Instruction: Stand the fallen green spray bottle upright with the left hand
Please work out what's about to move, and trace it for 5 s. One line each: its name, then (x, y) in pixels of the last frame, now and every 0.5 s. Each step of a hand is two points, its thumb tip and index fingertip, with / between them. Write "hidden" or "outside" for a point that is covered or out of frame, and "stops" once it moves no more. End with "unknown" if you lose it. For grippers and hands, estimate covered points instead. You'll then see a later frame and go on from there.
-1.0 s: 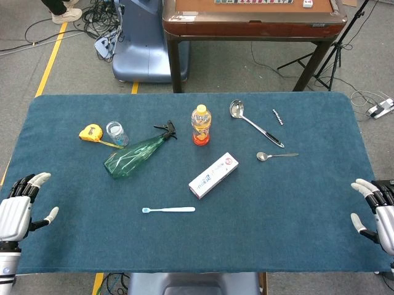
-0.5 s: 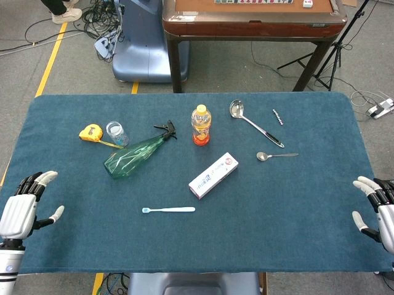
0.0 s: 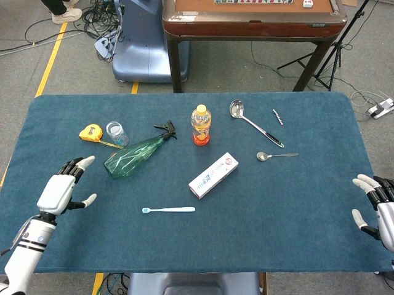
green spray bottle: (136, 154) (136, 154) (136, 154) (136, 155) (130, 161) (114, 175) (112, 179) (111, 179) (111, 179) (114, 182) (114, 182)
left robot hand: (95, 195)/(94, 157) (119, 187)/(121, 149) (129, 182)/(129, 147) (130, 179)/(129, 147) (117, 184)/(120, 152) (93, 197)/(101, 165) (101, 197)/(111, 162) (132, 172)/(127, 159) (137, 168)/(126, 160) (148, 178)/(137, 169) (136, 194)/(141, 171)
right robot hand: (354, 210)/(353, 181) (355, 210)/(355, 180) (359, 211)/(359, 181) (361, 211)/(362, 182) (359, 211)/(360, 181) (355, 213)/(355, 183) (358, 213)/(358, 183) (361, 213)/(361, 183) stops

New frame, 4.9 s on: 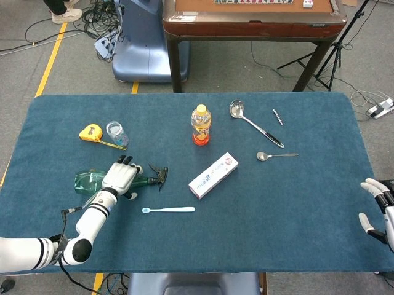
green spray bottle: (114, 183) (114, 182) (114, 183) (118, 180) (130, 173) (139, 165) (140, 162) (131, 166) (126, 169) stops
left robot hand: (136, 195)/(142, 171) (134, 192)/(141, 169) (131, 194)/(140, 171) (135, 188)/(140, 167) (144, 179)/(145, 158) (147, 169)/(142, 147) (146, 165)/(138, 145) (136, 172)/(135, 150) (129, 177)/(129, 152) (126, 176)/(126, 148) (105, 186)/(100, 154)

